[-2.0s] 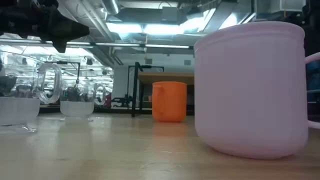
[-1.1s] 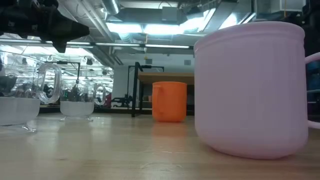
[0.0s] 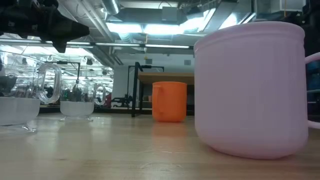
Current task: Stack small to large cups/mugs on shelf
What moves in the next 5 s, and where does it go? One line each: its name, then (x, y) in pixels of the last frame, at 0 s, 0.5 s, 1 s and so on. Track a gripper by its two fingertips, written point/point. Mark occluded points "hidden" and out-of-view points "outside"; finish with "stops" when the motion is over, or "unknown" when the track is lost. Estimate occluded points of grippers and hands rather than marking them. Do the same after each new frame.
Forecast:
robot's left gripper: (89, 32)/(89, 30) (89, 32)/(89, 30) (90, 32)/(89, 30) (90, 14)/(89, 13) outside outside outside (139, 15)/(140, 6) stops
robot's right gripper: (247, 57)/(243, 60) (247, 57)/(243, 60) (246, 54)/(243, 61) (249, 10)/(243, 22) outside outside outside/(233, 14) (246, 54)/(236, 60) (239, 78)/(231, 79) (237, 79)/(231, 79) (227, 53)/(224, 55)

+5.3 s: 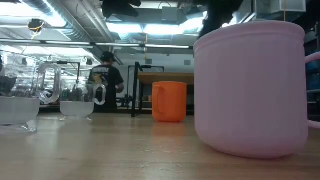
orange mug: (170, 102) (170, 102) (171, 101) (173, 101) (175, 100) (178, 69) (190, 17) (189, 37) (188, 57) (188, 65) (189, 64)
robot's right gripper: (197, 39)/(196, 45) (179, 83)/(176, 84) (177, 98)/(174, 96) (176, 98)/(175, 97) (176, 98)/(176, 98) (181, 59)/(181, 59) (190, 16)/(190, 16) (189, 43)/(189, 43) (185, 60)/(185, 61) (184, 63)/(185, 63) (190, 38)/(192, 41)

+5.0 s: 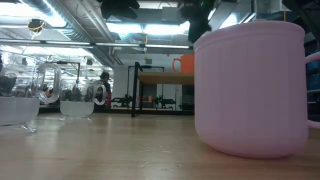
pink mug: (254, 89) (254, 89) (254, 89) (254, 89) (254, 89) (254, 89) (254, 89) (254, 89) (254, 89) (250, 88) (241, 88)
robot's left gripper: (138, 17)/(139, 8) (138, 17)/(139, 8) (139, 15)/(141, 6) (139, 16)/(141, 6) (139, 17)/(142, 8) outside outside outside (248, 5)/outside (235, 48)/(242, 26) (222, 60)/(221, 45)
robot's right gripper: (190, 38)/(192, 41) outside/(209, 1) outside outside outside/(212, 30) (250, 11)/(229, 39) outside/(228, 6) outside/(231, 10) outside/(240, 18) stops

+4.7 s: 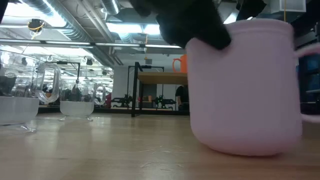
pink mug: (247, 87) (237, 89) (222, 80) (206, 72) (166, 79) (166, 90) (166, 100) stops
robot's left gripper: (222, 61)/(224, 45) (219, 60)/(217, 43) (211, 67)/(208, 63) (214, 68)/(214, 68) (187, 64)/(187, 64) (184, 85)/(184, 85) (187, 88)/(194, 86) (183, 70)/(190, 68) (144, 24)/(146, 22) outside (97, 13)/(99, 12)
robot's right gripper: outside/(240, 19) outside/(240, 19) outside/(240, 19) outside/(240, 19) outside/(240, 19) outside/(240, 19) (253, 1)/(242, 20) (254, 2)/(243, 21) outside/(234, 16) (180, 5)/(177, 25) (149, 58)/(155, 64)

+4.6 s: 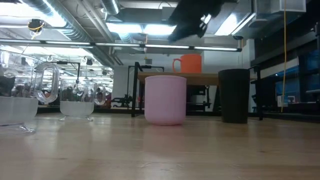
pink mug: (166, 100) (166, 100) (166, 100) (166, 100) (170, 94) (200, 89) (214, 93) stops
robot's left gripper: outside (96, 14)/(98, 13) (98, 13)/(99, 13) stops
robot's right gripper: (168, 23)/(168, 39) (152, 63)/(159, 67) (152, 86)/(160, 87) (154, 94)/(160, 95) (169, 93)/(169, 93) (236, 77)/(235, 77) (266, 88)/(251, 88) (266, 49)/(233, 53) (224, 7)/(214, 22) (220, 34)/(217, 41) (205, 54)/(205, 58)

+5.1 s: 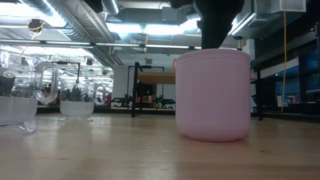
pink mug: (213, 94) (209, 94) (205, 93) (201, 93) (200, 94) (200, 94) (200, 94) (199, 82) (218, 85) (227, 93) (228, 94)
robot's right gripper: (207, 58)/(207, 61) (215, 76)/(215, 78) (212, 84)/(213, 86) (204, 73)/(205, 76) (198, 58)/(195, 62) (198, 62)/(190, 70) (189, 82)/(184, 85) (177, 66)/(177, 66) (192, 61)/(190, 61) (196, 59)/(184, 56) outside/(216, 0)

